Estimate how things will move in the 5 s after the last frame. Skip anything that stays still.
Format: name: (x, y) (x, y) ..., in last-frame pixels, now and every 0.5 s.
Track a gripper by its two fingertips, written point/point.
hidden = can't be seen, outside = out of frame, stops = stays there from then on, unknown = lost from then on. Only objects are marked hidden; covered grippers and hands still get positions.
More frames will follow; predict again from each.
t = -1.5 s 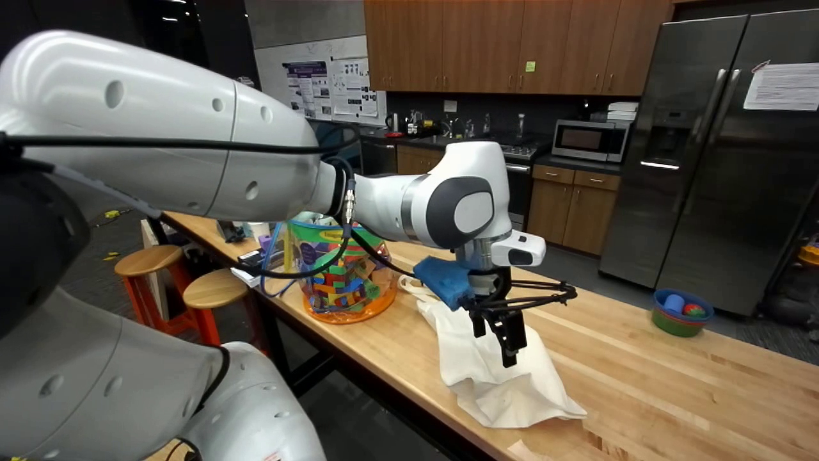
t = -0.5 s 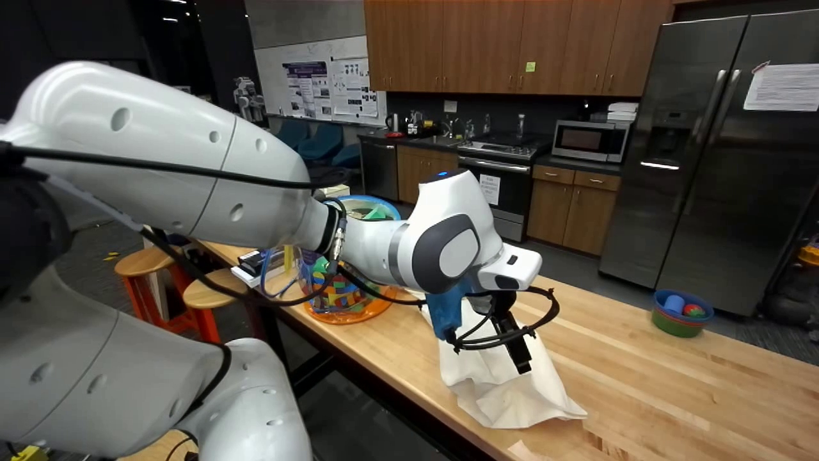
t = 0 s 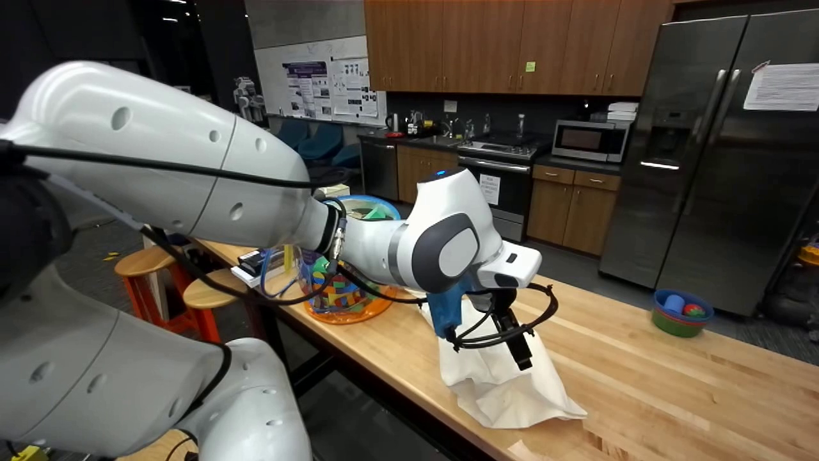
cream cloth tote bag: (494, 359) (494, 359) (494, 359) (494, 358) (495, 357) (504, 352) (517, 344) (534, 332) (545, 318) (546, 322) (553, 327)
gripper: (527, 366)/(508, 333) (524, 369)/(506, 336) (512, 382)/(498, 349) (506, 384)/(497, 350) (507, 381)/(502, 360) (524, 364)/(524, 363) (554, 343)/(554, 342) (576, 318)/(575, 317) (596, 291)/(595, 290) (596, 299)/(595, 298) (608, 306)/(607, 305)

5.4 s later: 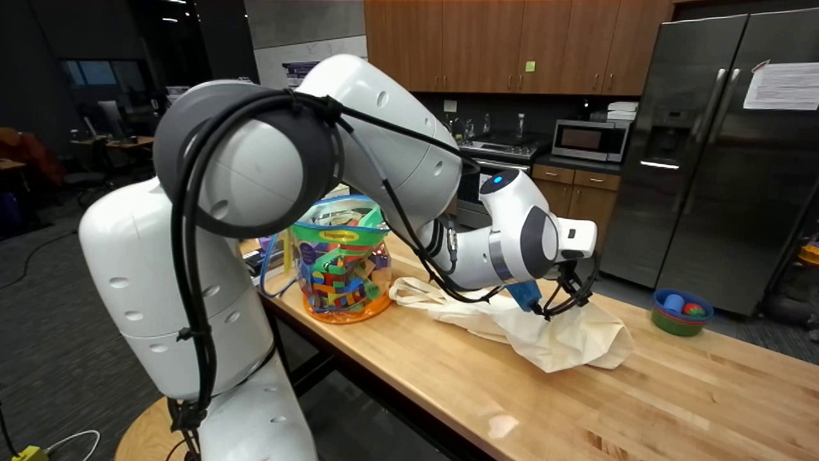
cream cloth tote bag: (539, 323) (524, 306) (525, 303) (535, 292) (557, 277) (594, 270) (637, 271) (676, 288) (689, 305) (605, 289) (535, 304)
gripper: (583, 302)/(582, 301) (548, 271)/(547, 270) (547, 266)/(546, 266) (552, 244)/(551, 244) (564, 211)/(563, 211) (604, 188)/(603, 188) (645, 180)/(643, 179) (715, 191)/(713, 191) (725, 196)/(723, 195) (606, 193)/(605, 193) (530, 215)/(529, 215)

